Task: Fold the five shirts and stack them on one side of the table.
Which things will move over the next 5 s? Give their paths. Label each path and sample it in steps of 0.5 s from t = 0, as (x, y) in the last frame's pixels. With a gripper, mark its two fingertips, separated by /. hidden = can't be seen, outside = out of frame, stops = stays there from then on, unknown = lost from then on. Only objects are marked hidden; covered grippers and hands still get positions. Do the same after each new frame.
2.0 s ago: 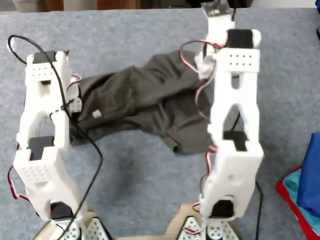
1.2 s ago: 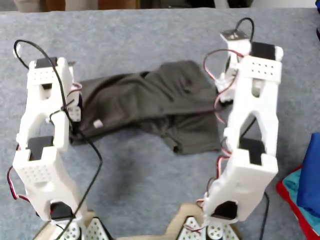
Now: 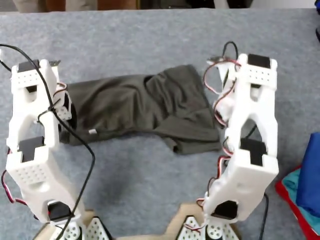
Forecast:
left gripper: (61, 134)/(73, 128) (50, 94)/(60, 92) (89, 106)/(94, 104) (77, 104)/(81, 103) (71, 92)/(76, 91) (48, 93)/(56, 90) (41, 123)/(50, 120) (46, 159)/(55, 156) (52, 174)/(62, 172) stops
right gripper: (220, 125)/(228, 127) (193, 99)/(202, 97) (174, 97)/(178, 97) (187, 91)/(191, 91) (183, 91)/(190, 89) (192, 105)/(199, 103) (186, 119)/(193, 114) (174, 128)/(182, 120) (170, 130)/(179, 119) (175, 121)/(181, 115) (174, 136)/(179, 130)

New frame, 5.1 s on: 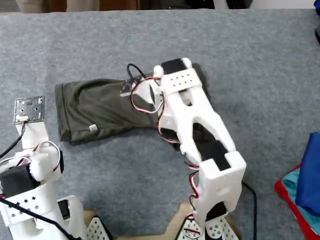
right gripper: (173, 140)/(178, 134) (177, 143)/(185, 133) (185, 142)/(193, 129) (187, 139)/(195, 127) (187, 139)/(194, 129) (186, 138)/(193, 129) (184, 134)/(190, 125) (183, 134)/(190, 126) (183, 131)/(189, 123) (183, 127)/(189, 119) (185, 136)/(190, 131)

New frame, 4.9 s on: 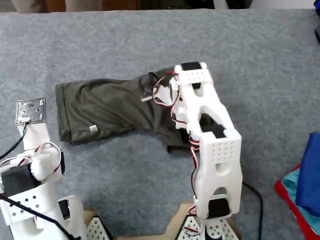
dark olive shirt: (142, 107) (142, 107) (142, 107) (142, 107) (142, 107) (142, 107) (142, 107) (139, 105) (134, 102) stops
left gripper: (53, 175)/(62, 173) (53, 175)/(62, 173) (53, 175)/(62, 173) (53, 175)/(62, 173) (52, 174)/(62, 172) (52, 174)/(62, 172) (52, 174)/(62, 172) (52, 174)/(62, 172) (52, 174)/(62, 172) (52, 174)/(62, 172) (50, 168)/(62, 165)
right gripper: (186, 134)/(190, 130) (183, 142)/(189, 136) (189, 158)/(195, 151) (190, 158)/(195, 151) (189, 153)/(194, 147) (187, 152)/(191, 148) (188, 148)/(191, 145) (192, 130)/(196, 126) (189, 106)/(192, 103) (182, 92)/(185, 88) (180, 88)/(185, 82)

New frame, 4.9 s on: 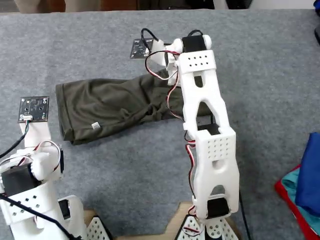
dark olive shirt: (134, 101) (134, 101) (134, 101) (134, 101) (135, 101) (135, 102) (100, 108) (73, 111) (91, 108) (106, 107) (115, 106)
left gripper: (52, 174)/(62, 172) (43, 145)/(62, 137) (40, 119)/(61, 113) (55, 124)/(71, 118) (66, 126)/(74, 123) (68, 125)/(73, 124) (29, 128)/(33, 126) (9, 127)/(12, 125) (56, 105)/(61, 104) (106, 100)/(111, 100) (138, 106)/(143, 106)
right gripper: (177, 88)/(182, 82) (193, 88)/(198, 82) (205, 100)/(211, 94) (205, 100)/(211, 94) (205, 100)/(211, 94) (205, 100)/(211, 94) (205, 99)/(211, 94) (207, 99)/(213, 94) (209, 98)/(215, 94) (205, 94)/(212, 90) (206, 89)/(213, 86)

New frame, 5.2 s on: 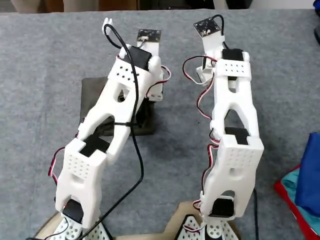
left gripper: (146, 109)/(150, 109) (134, 102)/(138, 103) (125, 97)/(130, 97) (131, 94)/(137, 93) (136, 92)/(144, 89) (142, 87)/(151, 83) (140, 77)/(149, 71) (124, 88)/(131, 85) (143, 99)/(147, 99) (155, 97)/(159, 96) (119, 79)/(127, 76)

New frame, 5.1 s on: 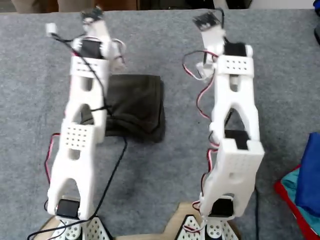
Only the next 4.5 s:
dark olive shirt: (122, 107) (122, 107) (122, 107) (122, 107) (122, 107) (124, 109) (126, 110) (127, 111) (128, 111) (123, 110)
left gripper: (112, 76)/(121, 73) (83, 98)/(90, 95) (79, 113)/(84, 112) (79, 115)/(85, 113) (79, 115)/(85, 113) (73, 111)/(79, 108) (66, 107)/(74, 103) (74, 103)/(81, 100) (91, 100)/(96, 98) (86, 93)/(91, 92)
right gripper: (209, 86)/(215, 83) (158, 104)/(164, 100) (134, 127)/(139, 124) (125, 116)/(131, 112) (127, 131)/(133, 128) (129, 122)/(135, 120) (132, 113)/(138, 111) (144, 103)/(149, 101) (162, 92)/(168, 90) (166, 90)/(171, 88)

